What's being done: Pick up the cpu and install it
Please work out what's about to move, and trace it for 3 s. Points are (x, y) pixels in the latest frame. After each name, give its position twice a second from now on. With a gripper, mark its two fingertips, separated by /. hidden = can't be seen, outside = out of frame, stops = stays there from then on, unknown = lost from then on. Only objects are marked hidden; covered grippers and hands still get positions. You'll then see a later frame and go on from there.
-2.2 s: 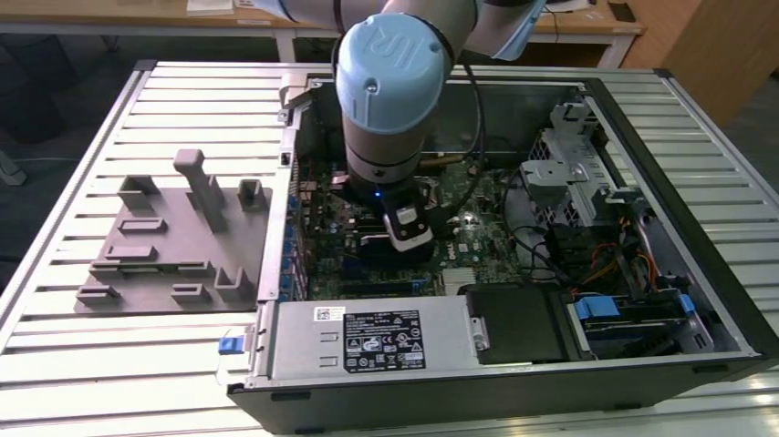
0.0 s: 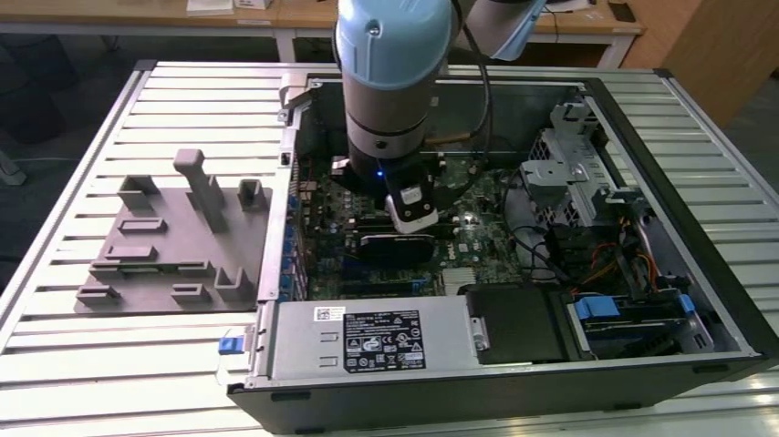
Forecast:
gripper: (380, 203)/(380, 203) (386, 205)/(385, 205) (390, 205)/(390, 205) (392, 202)/(391, 202) (394, 197)/(393, 197) (398, 196)/(398, 196) (404, 194)/(403, 194)

